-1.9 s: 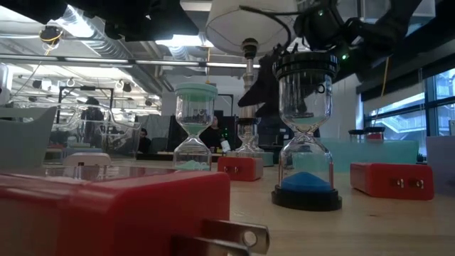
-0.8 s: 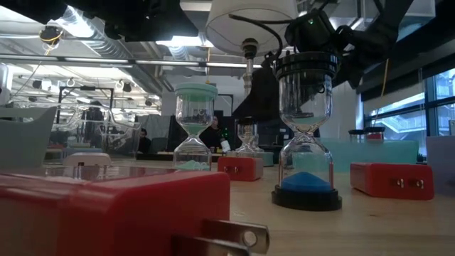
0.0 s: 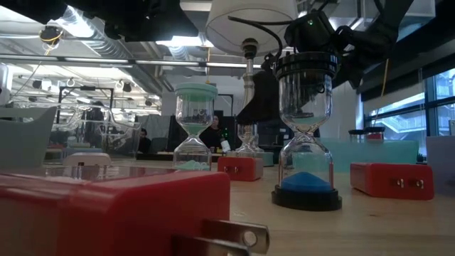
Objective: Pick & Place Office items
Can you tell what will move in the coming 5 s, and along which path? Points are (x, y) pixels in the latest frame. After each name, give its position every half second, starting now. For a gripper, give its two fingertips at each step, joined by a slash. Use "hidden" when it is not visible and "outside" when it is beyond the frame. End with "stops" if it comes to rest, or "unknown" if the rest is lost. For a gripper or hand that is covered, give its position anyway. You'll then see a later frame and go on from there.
black-capped hourglass: (247, 143) (247, 143) (246, 131) (289, 99) (313, 104) (314, 127) (304, 140) (299, 145) stops
robot's right gripper: (236, 119)/(247, 122) (237, 119)/(246, 121) (238, 105)/(247, 109) (281, 68)/(290, 71) (309, 90)/(320, 91) (305, 107)/(317, 110) (293, 123)/(305, 123) (287, 128)/(303, 128) (283, 114)/(304, 116) (295, 25)/(278, 57) outside/(277, 31)

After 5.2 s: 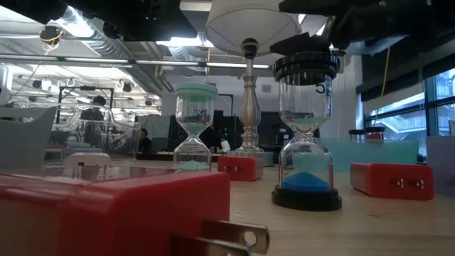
black hourglass with blue sand: (306, 132) (306, 132) (306, 132) (306, 132) (306, 132) (306, 132) (306, 132) (306, 132) (299, 121) (273, 84) (285, 101)
robot's left gripper: (171, 38)/(196, 35) (170, 37)/(195, 31) (169, 36)/(193, 23) (169, 34)/(193, 25) (170, 34)/(194, 23) stops
robot's right gripper: (279, 8)/(270, 48) (275, 15)/(270, 55) outside/(278, 48) outside/(274, 11) outside/(256, 26) (332, 28)/(261, 71) (336, 49)/(263, 88) (326, 63)/(259, 98) (306, 71)/(268, 95) (262, 39)/(258, 58) (285, 70)/(290, 72)

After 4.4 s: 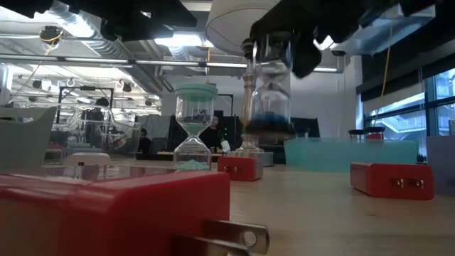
black hourglass with blue sand: (271, 81) (283, 98) (295, 114) (307, 131) (307, 137) (306, 141) (306, 143) (304, 146) stops
robot's left gripper: (173, 34)/(195, 22) (173, 33)/(195, 21) (173, 32)/(195, 19) (173, 31)/(195, 19) (173, 32)/(194, 20) (173, 32)/(194, 20) (173, 32)/(194, 20) (173, 32)/(194, 21) (173, 32)/(194, 21) (191, 21)/outside (197, 31)/outside
robot's right gripper: (260, 31)/(251, 57) (282, 66)/(287, 69) (293, 99)/(302, 98) (293, 117)/(304, 118) (296, 123)/(307, 125) (294, 123)/(305, 126) (294, 130)/(306, 132) (291, 129)/(302, 131) (289, 99)/(303, 107) (308, 23)/(292, 52) (314, 8)/(296, 38)

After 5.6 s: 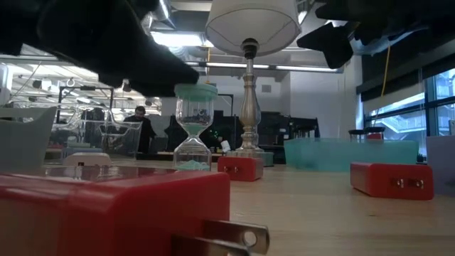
mint green hourglass: (194, 134) (195, 135) (229, 99) (266, 90) (273, 136) (273, 143) stops
robot's left gripper: (204, 94)/(198, 80) (209, 110)/(208, 97) (227, 82)/(224, 68) (268, 77)/(281, 68) (275, 117)/(289, 113) (270, 125)/(284, 122) (270, 121)/(290, 115) (238, 70)/(253, 62) (193, 66)/(206, 62) (186, 64)/(198, 63) (187, 67)/(199, 67)
robot's right gripper: (316, 15)/(297, 43) (316, 16)/(297, 44) (317, 21)/(298, 48) (314, 23)/(297, 49) (314, 32)/(298, 55) (313, 34)/(299, 57) (313, 34)/(299, 57) (302, 62)/(301, 76) (279, 87)/(284, 93) (270, 109)/(277, 117) (262, 123)/(270, 129)

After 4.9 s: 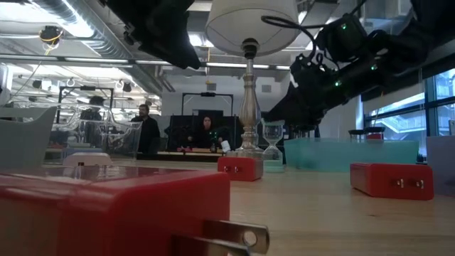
mint green hourglass: (273, 144) (273, 144) (273, 139) (282, 113) (319, 93) (332, 121) (328, 148) stops
robot's left gripper: (187, 67)/(199, 67) (187, 67)/(198, 68) (186, 65)/(198, 66) (186, 65)/(197, 66) (186, 66)/(197, 66) (186, 66)/(197, 66) (185, 66)/(196, 67) (184, 66)/(195, 68) (183, 68)/(193, 70) (181, 70)/(191, 72) (181, 75)/(190, 77)
robot's right gripper: (262, 120)/(270, 127) (261, 122)/(268, 126) (262, 122)/(267, 126) (273, 83)/(277, 90) (317, 72)/(325, 76) (323, 105)/(336, 107) (318, 133)/(331, 133) (312, 133)/(325, 134) (306, 118)/(326, 122) (307, 80)/(312, 102) (340, 50)/(335, 82)

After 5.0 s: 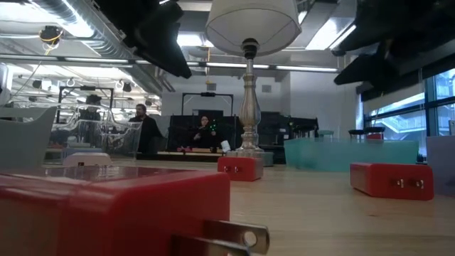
red wall charger: (240, 169) (240, 169) (240, 169) (240, 169) (239, 169) (239, 169) (211, 114) (175, 72) (115, 86) (93, 130) (97, 137)
robot's left gripper: (181, 75)/(190, 77) (196, 86)/(203, 88) (223, 141)/(247, 135) (231, 155)/(263, 145) (230, 163)/(265, 153) (232, 174)/(263, 175) (244, 150)/(264, 147) (170, 71)/(184, 72) (106, 92)/(122, 98) (93, 134)/(109, 141) (96, 137)/(113, 144)
robot's right gripper: (340, 50)/(335, 82) (373, 61)/(357, 96) (373, 69)/(356, 101) (381, 71)/(356, 99) (381, 71)/(356, 99) (380, 71)/(355, 98) (373, 73)/(351, 97) (369, 73)/(349, 96) stops

